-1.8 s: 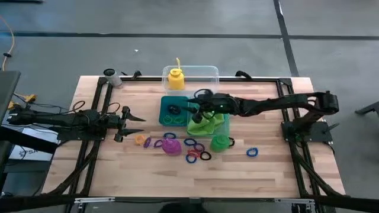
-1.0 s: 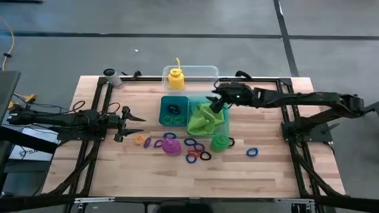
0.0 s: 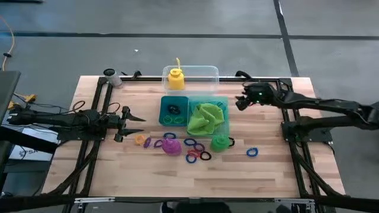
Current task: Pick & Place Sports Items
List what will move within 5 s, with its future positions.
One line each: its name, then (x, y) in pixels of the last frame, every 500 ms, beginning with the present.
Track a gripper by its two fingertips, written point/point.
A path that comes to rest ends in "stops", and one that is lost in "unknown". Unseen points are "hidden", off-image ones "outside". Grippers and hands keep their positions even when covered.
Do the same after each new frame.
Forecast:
red hair tie: hidden (243, 101) (243, 101) (243, 101) hidden hidden hidden (234, 91) (216, 93) (194, 97) (179, 99)
right gripper: (242, 92)/(235, 97) (247, 95)/(240, 99) (248, 98)/(242, 102) (245, 99)/(240, 104) (243, 101)/(240, 103) (241, 100)/(240, 101) (239, 95)/(238, 96) (232, 90)/(231, 91) (214, 92)/(213, 94) (192, 96)/(191, 98) (177, 99)/(177, 101)

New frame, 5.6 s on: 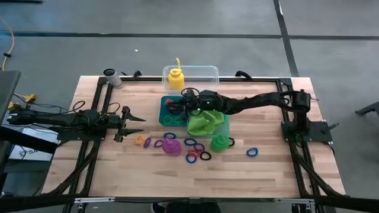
red hair tie: (169, 104) (167, 108) (166, 113) stops
right gripper: (167, 104)/(166, 105) (168, 104)/(166, 108) (168, 105)/(166, 110) (182, 105)/(180, 111) (206, 105)/(204, 112) (230, 112)/(228, 119) (237, 125)/(236, 132) (234, 135)/(235, 142) stops

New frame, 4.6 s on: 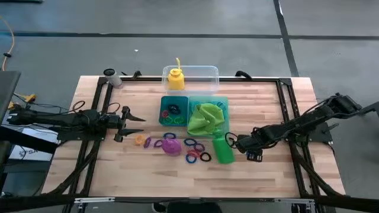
right gripper: (235, 138)/(235, 146) (235, 137)/(233, 144) (234, 130)/(229, 140) (232, 122)/(224, 134) (229, 120)/(218, 131) (227, 126)/(215, 135) (226, 131)/(212, 138) stops

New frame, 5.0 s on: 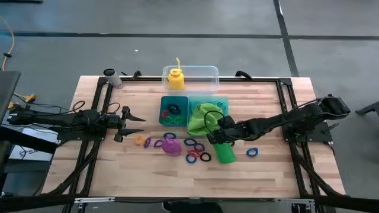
green bottle: (223, 147) (225, 147) (226, 146) (225, 141) (218, 118) (209, 91) (205, 83) (202, 80) (200, 78) stops
right gripper: (224, 134)/(214, 139) (225, 133)/(215, 139) (225, 131)/(216, 137) (227, 125)/(216, 131) (226, 100)/(214, 105) (219, 75)/(207, 80) (213, 68)/(202, 73) (209, 67)/(198, 71) (206, 65)/(196, 69) (212, 63)/(200, 67) (218, 60)/(205, 64)

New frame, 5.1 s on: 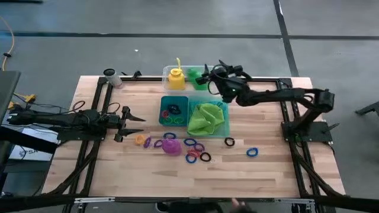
right gripper: (219, 60)/(205, 64) (230, 69)/(216, 73) (232, 84)/(219, 88) (227, 105)/(216, 110) (218, 129)/(211, 136) (211, 149)/(206, 156) (207, 151)/(205, 158) (205, 153)/(205, 159) (205, 155)/(204, 159) (204, 157)/(204, 159) (200, 156)/(200, 158)

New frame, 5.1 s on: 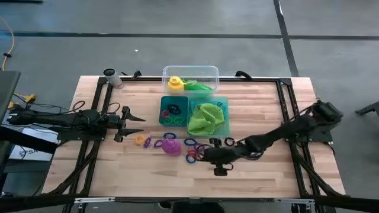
black hair tie: (200, 156) (187, 142) (181, 128) (177, 118) (173, 110) (172, 108) (171, 109) (170, 113) (169, 118) stops
right gripper: (200, 156)/(200, 158) (187, 143)/(187, 144) (180, 129)/(180, 131) (175, 119)/(175, 120) (172, 111)/(171, 113) (169, 108)/(169, 110) (169, 109)/(169, 111) (170, 108)/(168, 112) (170, 107)/(167, 114) stops

